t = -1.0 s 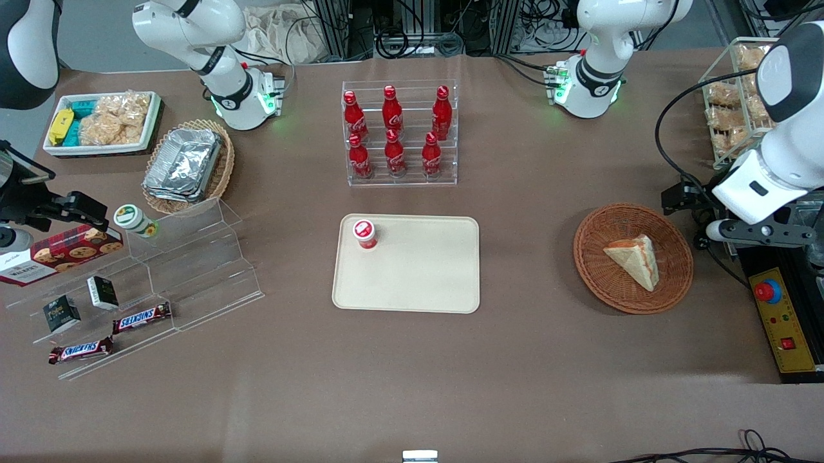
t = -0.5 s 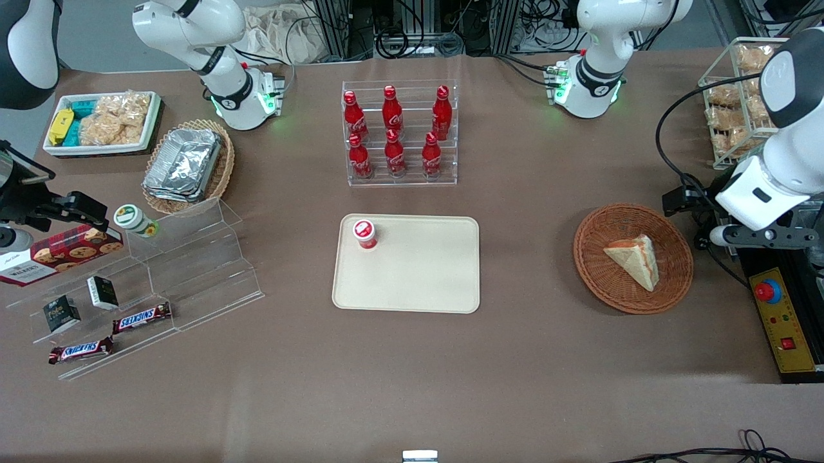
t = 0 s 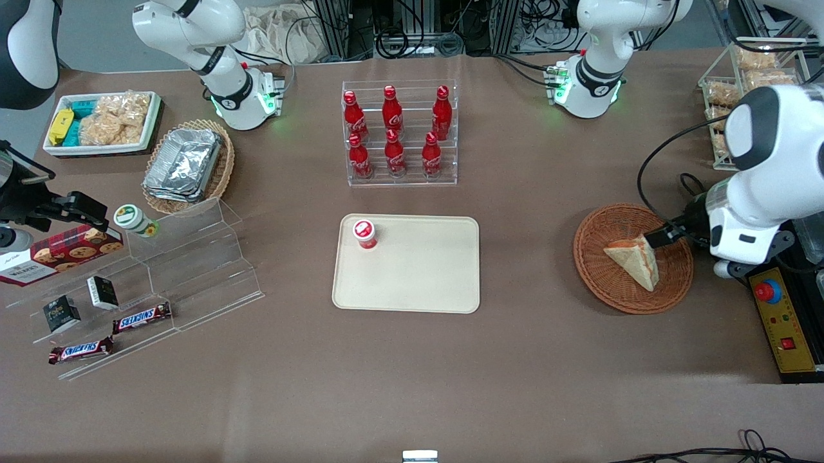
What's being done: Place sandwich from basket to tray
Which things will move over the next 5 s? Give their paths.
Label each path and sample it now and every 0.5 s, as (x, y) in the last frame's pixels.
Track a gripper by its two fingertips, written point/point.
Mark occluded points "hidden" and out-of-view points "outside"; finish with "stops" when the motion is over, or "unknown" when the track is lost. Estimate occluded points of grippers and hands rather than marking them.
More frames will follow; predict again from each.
wrapped triangular sandwich: (636, 260) (636, 260) (636, 260) (641, 265) (642, 269) (602, 261) (530, 260) (466, 285) (451, 282) stops
gripper: (652, 244)/(687, 223) (634, 258)/(659, 232) (633, 258)/(653, 230) (630, 262)/(645, 239) (647, 268)/(652, 258) (642, 262)/(647, 257) (525, 249)/(531, 246) (463, 273)/(469, 272) (450, 271)/(458, 269) (441, 276)/(473, 269) (501, 257)/(543, 247)

